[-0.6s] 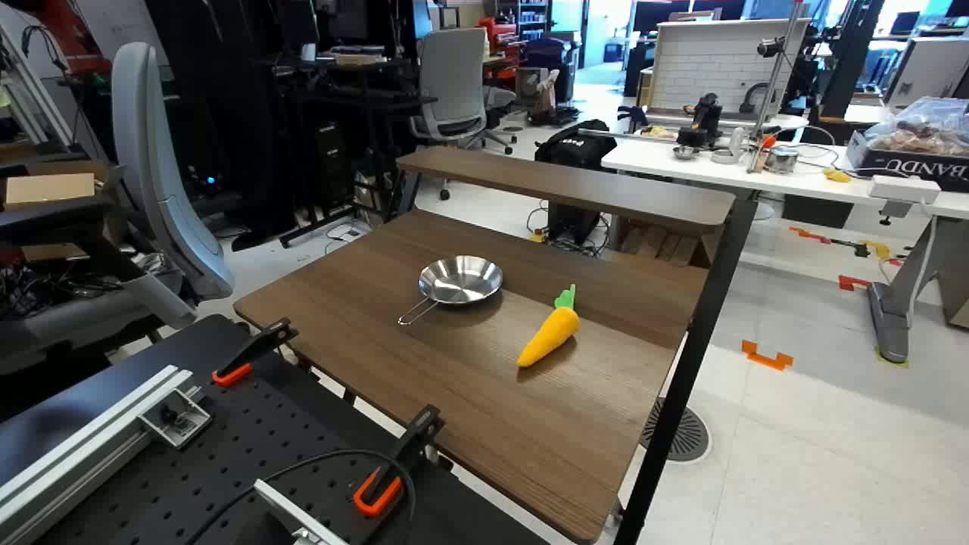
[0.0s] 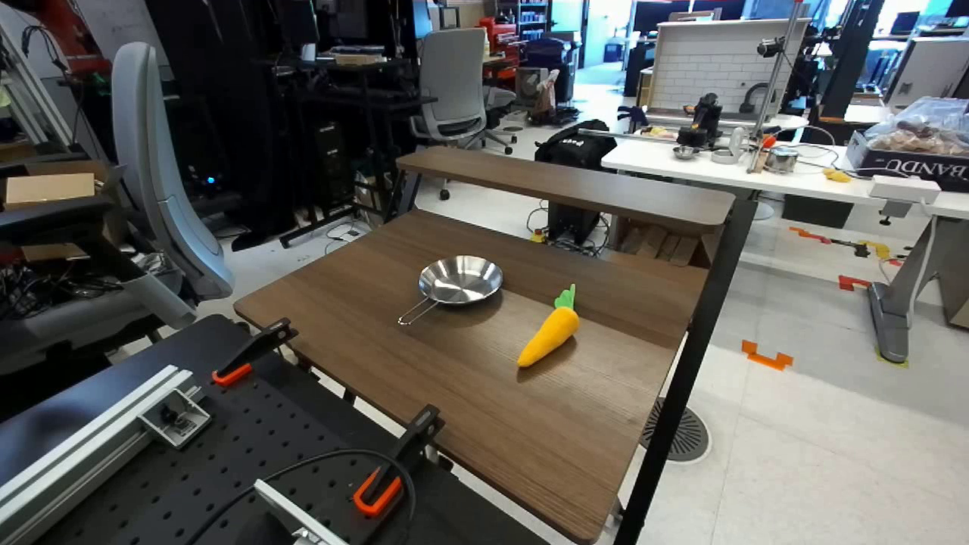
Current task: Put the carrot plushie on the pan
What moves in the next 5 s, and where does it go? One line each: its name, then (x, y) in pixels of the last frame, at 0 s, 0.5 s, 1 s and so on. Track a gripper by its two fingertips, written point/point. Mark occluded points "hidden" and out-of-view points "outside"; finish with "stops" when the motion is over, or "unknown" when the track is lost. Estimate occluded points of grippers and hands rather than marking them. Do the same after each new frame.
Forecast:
orange carrot plushie: (551, 330) (551, 330) (551, 330) (551, 330) (551, 330) (551, 330) (551, 330) (551, 330) (551, 330) (551, 326) (536, 292)
gripper: (304, 39)/(243, 41) (305, 52)/(244, 52) (359, 113)/(299, 104) (451, 188)/(389, 172) (528, 250)/(466, 226) (570, 297)/(511, 270) (595, 325)/(538, 298) (591, 342)/(536, 316) (580, 348)/(546, 332) (570, 339)/(561, 335) (558, 305)/(551, 303)

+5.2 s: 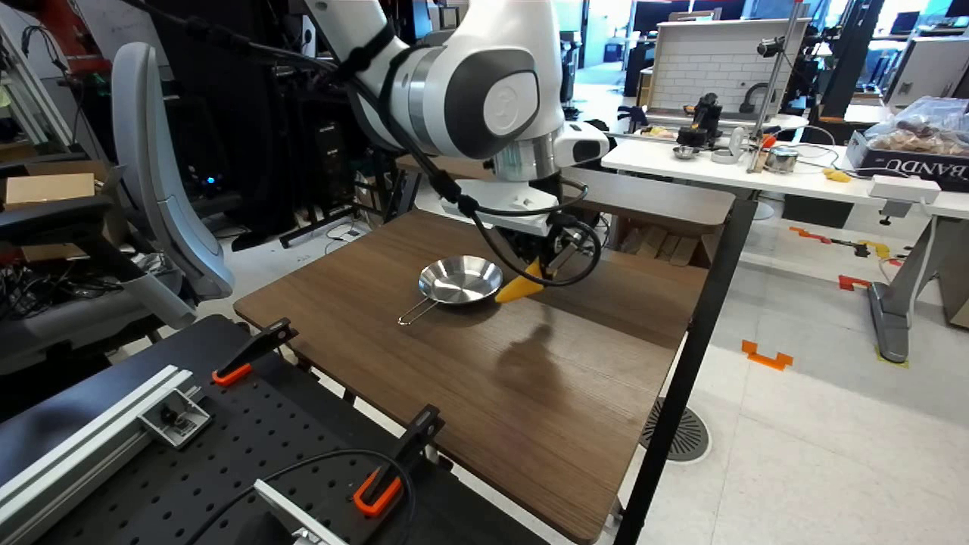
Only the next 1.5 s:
orange carrot plushie: (528, 276) (488, 255) (471, 257) (467, 271)
gripper: (546, 286)/(539, 284) (502, 255)/(496, 254) (474, 253)/(467, 252) (481, 255)/(450, 247)

